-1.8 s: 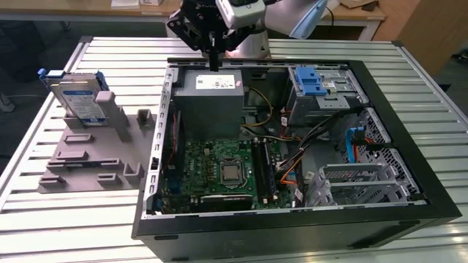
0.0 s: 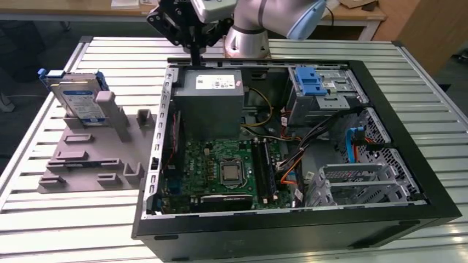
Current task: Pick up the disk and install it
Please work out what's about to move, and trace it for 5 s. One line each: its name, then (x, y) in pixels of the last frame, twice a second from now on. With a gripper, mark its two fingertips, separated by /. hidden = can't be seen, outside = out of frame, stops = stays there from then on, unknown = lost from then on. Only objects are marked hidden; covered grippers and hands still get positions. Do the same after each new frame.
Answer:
gripper: (199, 65)/(199, 65) (192, 64)/(192, 64) (191, 64)/(191, 64) (191, 64)/(191, 64) (188, 64)/(188, 64) (185, 64)/(185, 64) (183, 64)/(182, 64) (181, 64)/(180, 64) (179, 64)/(178, 64) stops

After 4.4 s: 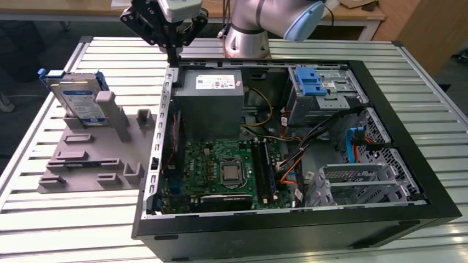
gripper: (177, 64)/(177, 64) (176, 65)/(176, 65) (174, 65)/(174, 65) (173, 65)/(173, 65) (172, 65)/(172, 65) (171, 65)/(171, 65) (170, 65)/(170, 65) (169, 65)/(169, 65) (167, 66)/(167, 66) stops

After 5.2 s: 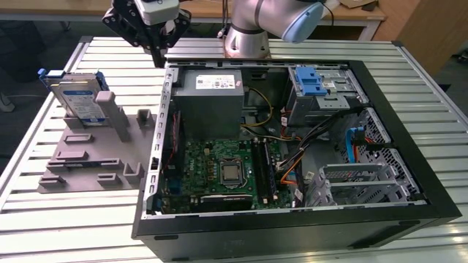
gripper: (163, 66)/(163, 66) (161, 66)/(161, 66) (160, 66)/(160, 66) (158, 67)/(158, 67) (157, 67)/(157, 67) (156, 67)/(155, 67) (155, 67)/(154, 67) (152, 67)/(152, 67) (148, 67)/(147, 67) (141, 67)/(141, 67) (138, 67)/(138, 67)

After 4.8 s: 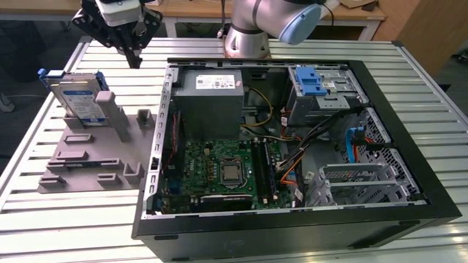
gripper: (138, 67)/(138, 67) (138, 67)/(138, 67) (138, 67)/(138, 67) (136, 67)/(136, 67) (132, 67)/(131, 67) (124, 65)/(123, 65) (114, 63)/(114, 63) (104, 61)/(103, 61) (93, 63)/(93, 63) (84, 63)/(84, 63) (72, 65)/(72, 65)

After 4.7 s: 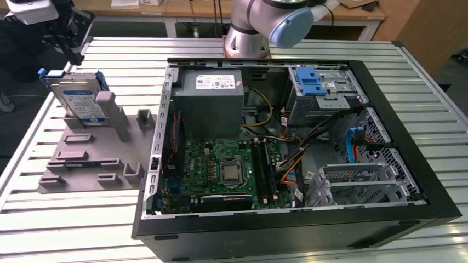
gripper: (79, 64)/(79, 64) (68, 65)/(68, 65) (61, 65)/(61, 65) (56, 66)/(56, 66) stops

